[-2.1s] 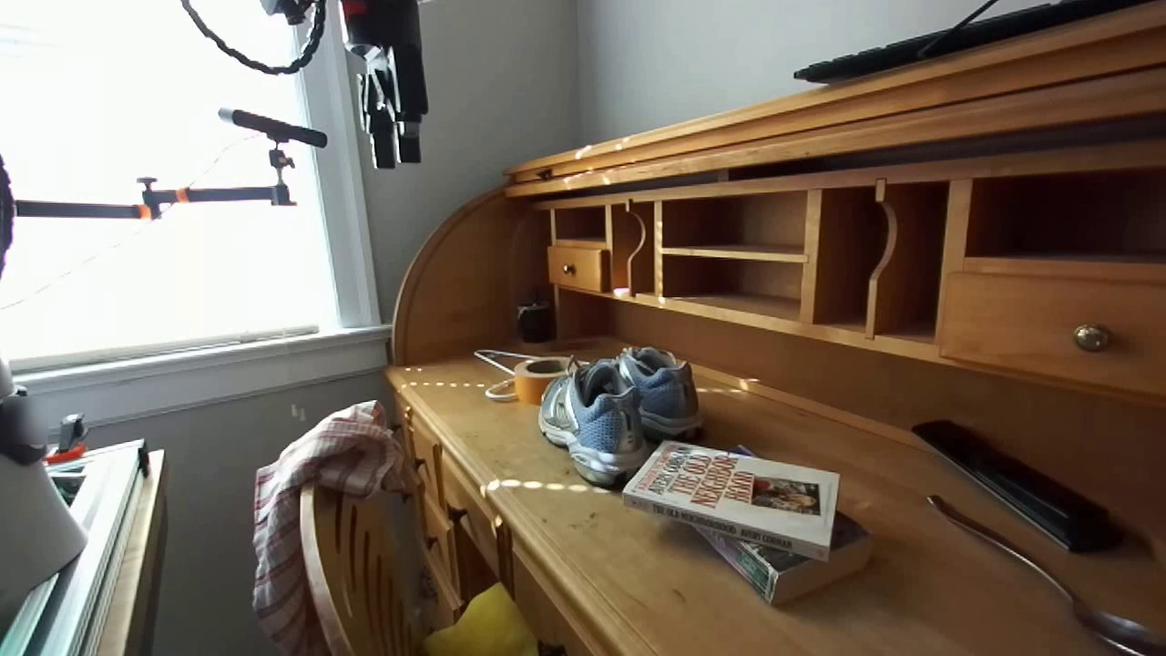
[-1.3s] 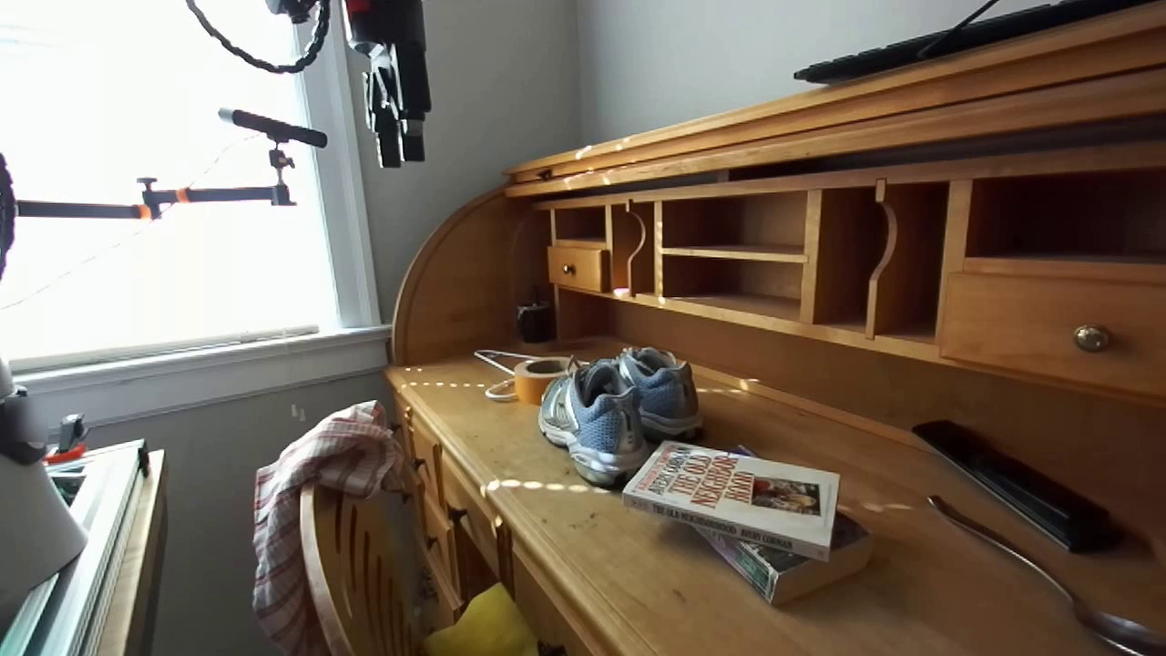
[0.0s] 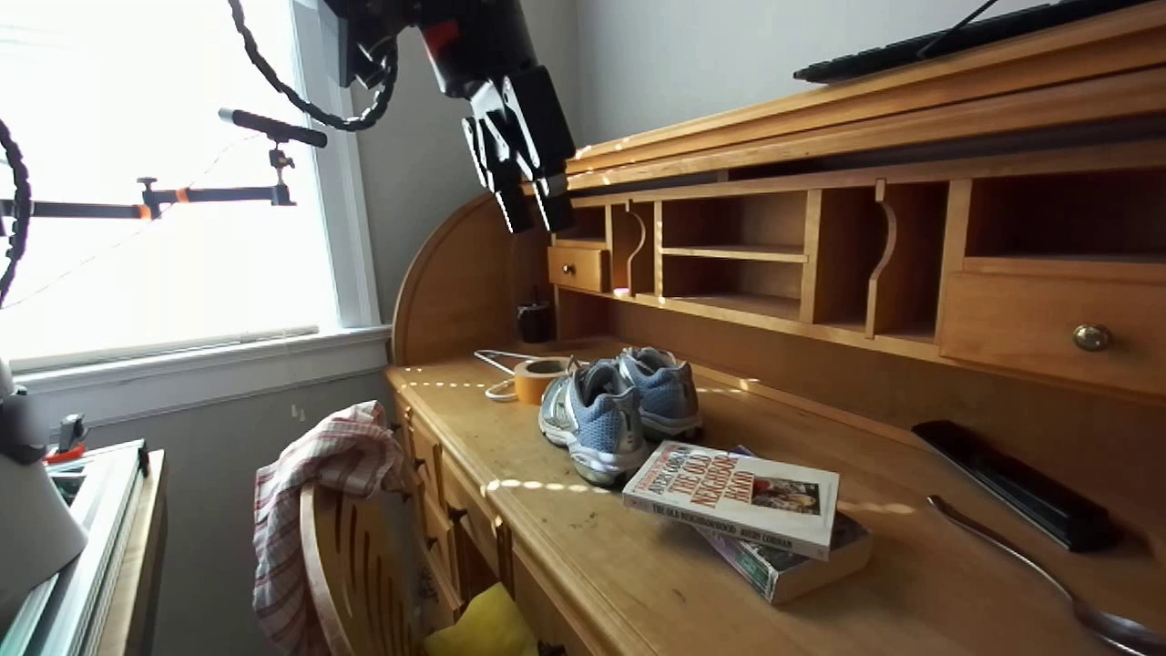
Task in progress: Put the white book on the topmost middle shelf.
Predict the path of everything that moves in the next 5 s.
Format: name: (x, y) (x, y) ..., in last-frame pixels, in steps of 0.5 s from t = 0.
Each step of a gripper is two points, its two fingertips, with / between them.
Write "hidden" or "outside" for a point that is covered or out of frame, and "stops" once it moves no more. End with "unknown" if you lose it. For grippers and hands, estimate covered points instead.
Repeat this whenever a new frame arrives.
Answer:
gripper: (565, 231)/(526, 233) (594, 318)/(546, 307) (615, 338)/(560, 327) (616, 338)/(561, 327) (616, 338)/(561, 327) (613, 346)/(551, 343) (625, 376)/(553, 389) (638, 385)/(565, 408) (642, 393)/(568, 415) (637, 418)/(563, 437) (667, 431)/(592, 453)

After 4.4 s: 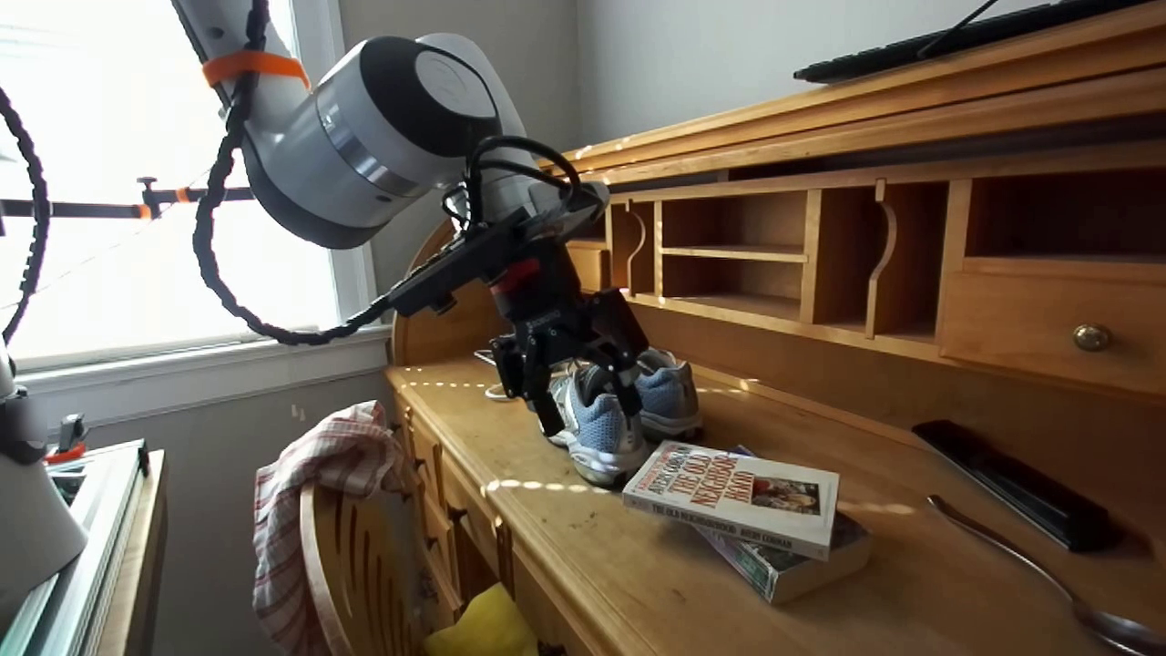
white paperback book: (734, 496) (734, 496) (734, 496) (734, 496) (734, 496) (743, 495) (755, 495) (766, 494) (752, 472) (734, 453) (732, 441)
purple paperback book: (772, 525) (772, 525) (772, 525) (772, 525) (772, 525) (780, 526) (791, 527) (801, 528) (774, 516) (756, 504) (754, 503)
gripper: (636, 414)/(562, 433) (664, 425)/(589, 447) (669, 463)/(596, 481) (679, 474)/(610, 492) (693, 477)/(628, 497) (697, 492)/(634, 513) (699, 502)/(664, 515) (705, 496)/(678, 507) (699, 466)/(678, 475) (683, 445)/(663, 453) (681, 407)/(661, 417)

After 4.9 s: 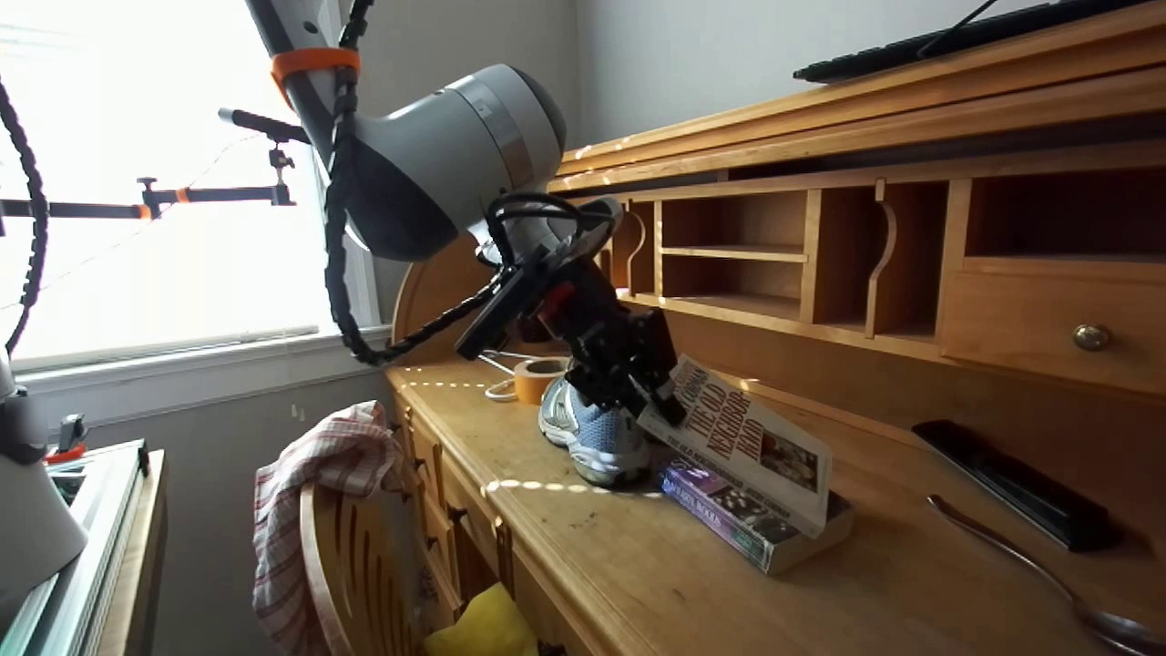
white paperback book: (734, 443) (727, 436) (732, 436) (747, 440) (764, 444) (769, 445) (814, 496) (833, 521) (838, 530) stops
gripper: (681, 421)/(661, 430) (685, 376)/(665, 388) (684, 360)/(664, 371) (693, 371)/(671, 382) (714, 366)/(691, 376) (715, 373)/(691, 380) (725, 398)/(701, 403) (718, 431)/(710, 432) (734, 438)/(680, 446) (770, 443)/(696, 457) (793, 436)/(721, 456)

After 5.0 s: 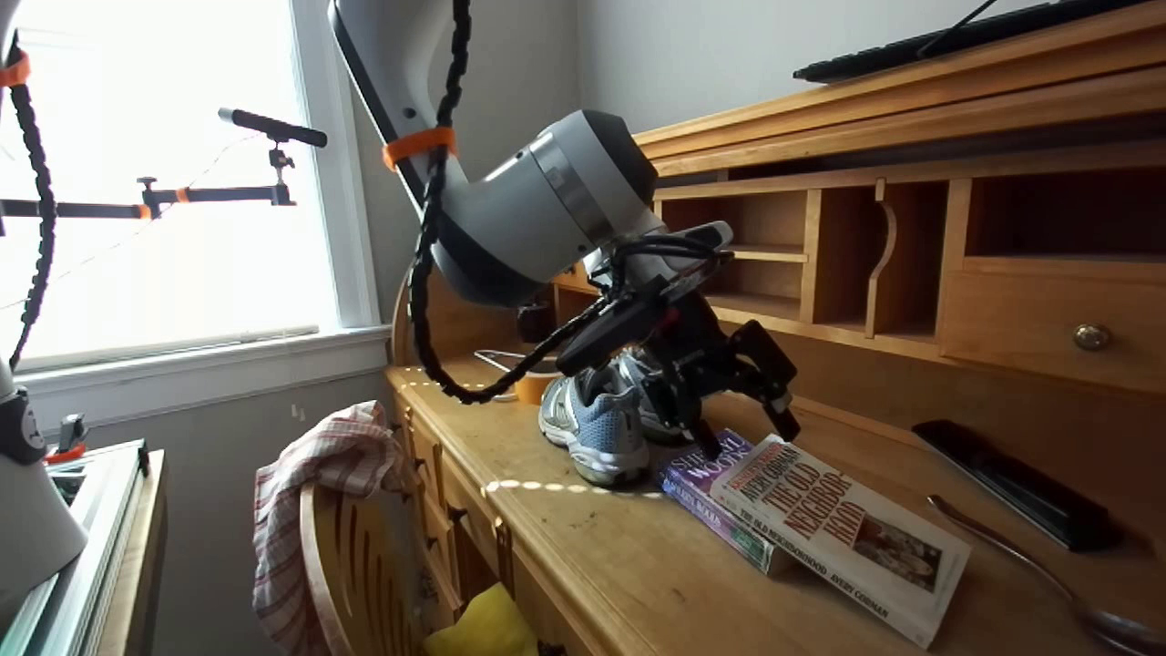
white paperback book: (840, 534) (840, 534) (840, 534) (842, 536) (843, 536) (851, 534) (851, 532) (812, 492) (746, 443) (709, 375) (684, 307)
purple paperback book: (754, 503) (754, 503) (754, 503) (754, 503) (754, 503) (762, 505) (762, 502) (737, 492) (726, 486) stops
gripper: (793, 436)/(721, 456) (793, 455)/(720, 475) (795, 471)/(722, 490) (804, 474)/(730, 493) (809, 478)/(735, 497) (799, 499)/(752, 509) (802, 491)/(776, 498) (775, 445)/(756, 452) (720, 397)/(703, 404) (680, 339)/(665, 349) (659, 278)/(648, 292)

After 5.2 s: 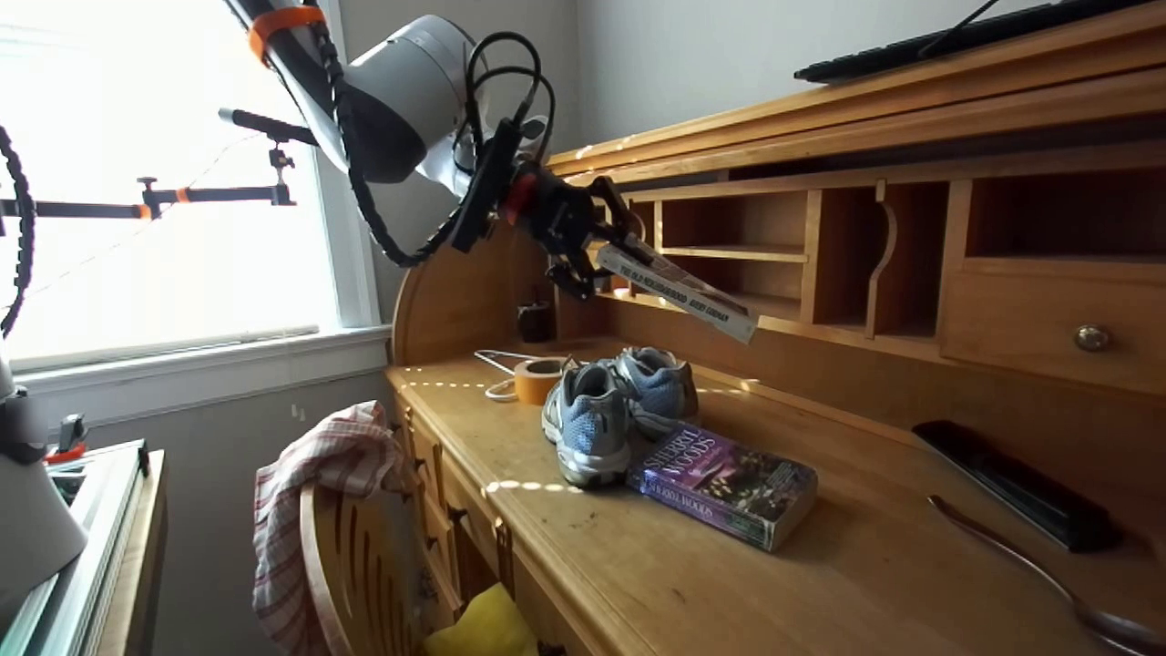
white paperback book: (678, 288) (669, 248) (678, 224) (696, 216) (712, 222) (727, 228) (739, 234) stops
gripper: (652, 263)/(642, 279) (641, 225)/(635, 242) (644, 206)/(640, 223) (660, 201)/(657, 217) (677, 207)/(673, 222) (692, 217)/(688, 232) (706, 223)/(702, 237) (714, 226)/(710, 241) (717, 230)/(712, 244) (715, 222)/(702, 260) (707, 214)/(687, 270)

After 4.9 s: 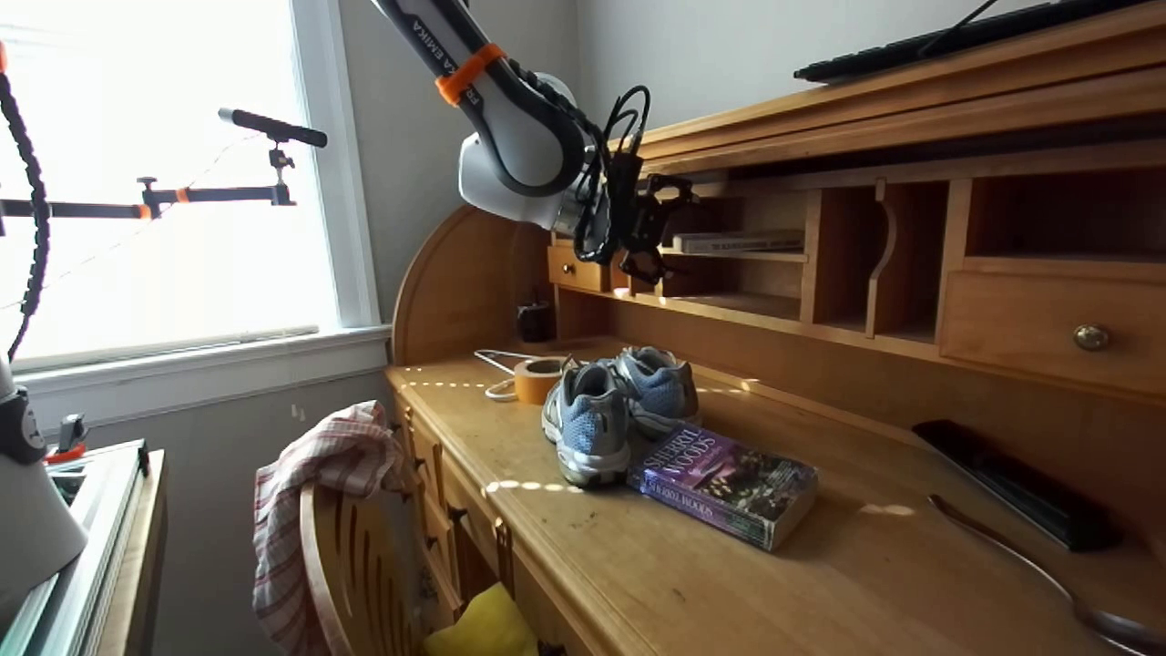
gripper: (709, 214)/(690, 270) (700, 223)/(678, 277) (683, 240)/(659, 289) (668, 251)/(656, 273) (681, 247)/(680, 247) (688, 247)/(687, 248) (696, 245)/(696, 246) (695, 261)/(695, 262) (689, 255)/(689, 255) (675, 252)/(675, 252) (670, 245)/(670, 245)

